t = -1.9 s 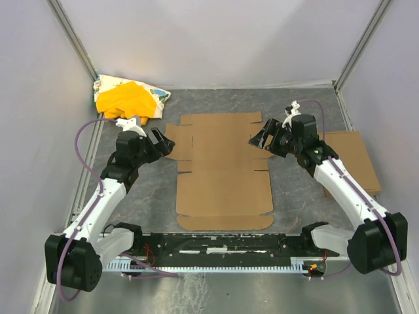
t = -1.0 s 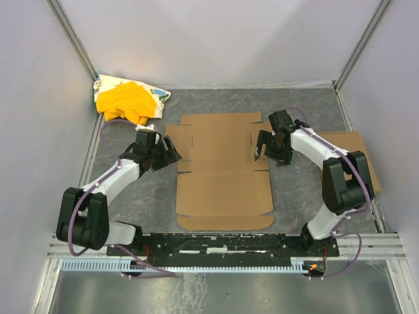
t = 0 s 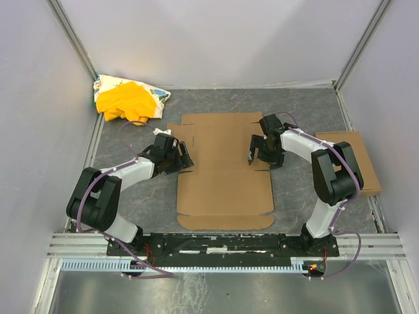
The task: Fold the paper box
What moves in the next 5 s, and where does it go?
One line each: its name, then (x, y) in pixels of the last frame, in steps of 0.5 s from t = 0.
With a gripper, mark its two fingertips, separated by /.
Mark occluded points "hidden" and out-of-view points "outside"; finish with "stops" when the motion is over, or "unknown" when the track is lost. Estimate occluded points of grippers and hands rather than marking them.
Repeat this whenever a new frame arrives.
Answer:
robot's left gripper: (178, 170)/(193, 165) (178, 169)/(193, 164) (176, 170)/(192, 166) (173, 174)/(190, 171) (192, 177)/(207, 176) stops
robot's right gripper: (250, 163)/(269, 168) (249, 161)/(268, 166) (247, 159)/(266, 163) (246, 163)/(266, 166) (249, 167)/(269, 172) (247, 166)/(267, 172) (252, 163)/(273, 168) (246, 158)/(266, 162) (246, 158)/(265, 162) (238, 153)/(257, 156) (221, 164)/(239, 166)

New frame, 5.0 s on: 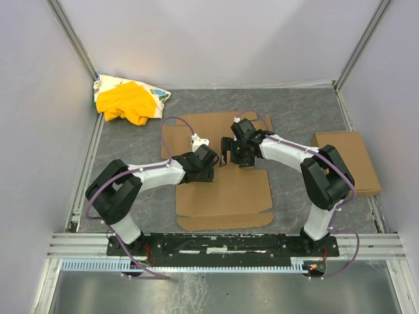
robot's left gripper: (195, 177)/(210, 178) (195, 177)/(210, 178) (195, 176)/(210, 177) (179, 173)/(195, 174) (163, 171)/(178, 167) (177, 168)/(192, 165) (177, 170)/(191, 167) (178, 170)/(192, 168) (182, 166)/(197, 164) (195, 166)/(209, 165) (197, 169)/(211, 168)
robot's right gripper: (221, 164)/(240, 166) (236, 156)/(254, 156) (246, 159)/(252, 159) (251, 161)/(251, 161) (258, 167)/(258, 167) (257, 168)/(257, 168) stops

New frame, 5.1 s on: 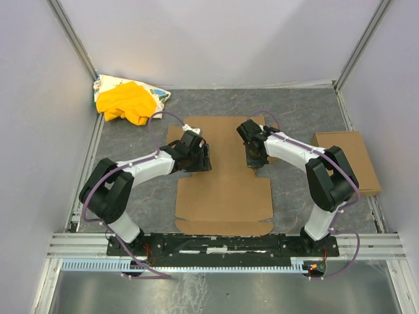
robot's left gripper: (197, 169)/(211, 168) (197, 169)/(211, 168) (196, 168)/(210, 167) (196, 168)/(210, 167) (198, 166)/(212, 165) (200, 167)/(214, 166) (195, 152)/(211, 151) (175, 135)/(191, 131) (183, 115)/(198, 111) (190, 109)/(206, 106) (191, 112)/(206, 110)
robot's right gripper: (254, 168)/(254, 168) (252, 167)/(252, 167) (244, 168)/(251, 168) (241, 169)/(248, 169) (240, 169)/(248, 169) (240, 169)/(248, 169) (240, 155)/(251, 155) (268, 121)/(281, 123) (270, 126)/(281, 128) (271, 127)/(284, 129) (271, 132)/(271, 132)

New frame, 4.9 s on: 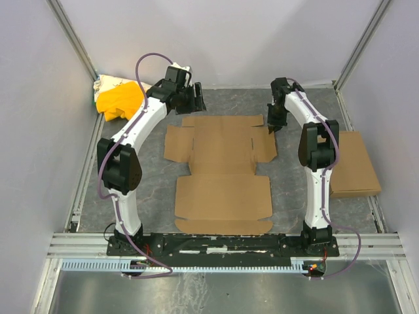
brown cardboard box blank: (222, 175) (223, 174) (224, 170) (225, 176) (225, 180) (226, 181) (228, 180) stops
robot's left gripper: (191, 112)/(206, 110) (191, 110)/(206, 109) (194, 110)/(213, 113) (198, 116)/(213, 128) (209, 108)/(220, 124) (214, 123)/(217, 128) (215, 130)/(215, 130) (209, 126)/(209, 126) (214, 135)/(214, 135) stops
robot's right gripper: (270, 132)/(272, 132) (274, 132)/(274, 132) (273, 134)/(273, 134) (273, 144)/(273, 144) (274, 152)/(274, 152) (274, 153)/(274, 153) (275, 153)/(276, 153) (275, 142)/(286, 140) (271, 129)/(281, 125) (267, 124)/(276, 117) (266, 129)/(273, 123)

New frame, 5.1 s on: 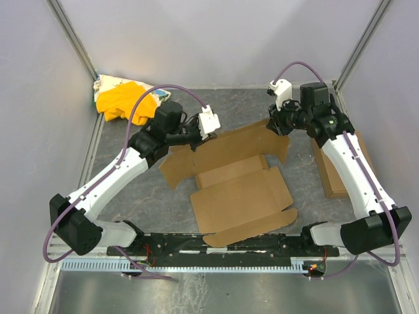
robot's right gripper: (266, 126)/(270, 122) (268, 128)/(280, 116) (266, 132)/(276, 120) (264, 125)/(265, 124) (261, 127)/(267, 122) (278, 138)/(285, 136) (270, 146)/(277, 146) (275, 146)/(281, 146) (281, 137)/(289, 138) (284, 128)/(296, 127) (267, 131)/(277, 128)

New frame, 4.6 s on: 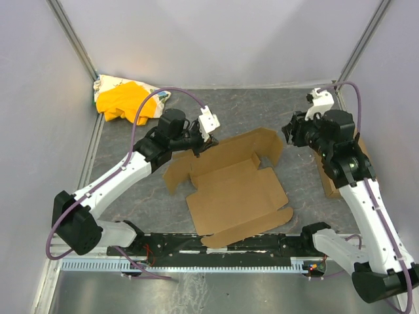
robot's left gripper: (218, 143)/(218, 143) (218, 143)/(218, 143) (218, 143)/(218, 143) (217, 140)/(217, 140) (207, 123)/(216, 133) (189, 114)/(203, 124) (180, 135)/(195, 149) (188, 142)/(192, 146) (197, 139)/(197, 139) (200, 137)/(206, 139) (202, 128)/(210, 130)
robot's right gripper: (281, 127)/(293, 125) (266, 130)/(276, 127) (259, 136)/(266, 132) (262, 139)/(266, 138) (264, 135)/(264, 135) (268, 140)/(268, 140) (269, 139)/(269, 139) (268, 139)/(268, 139) (270, 140)/(270, 140) (269, 141)/(269, 141) (266, 142)/(266, 142)

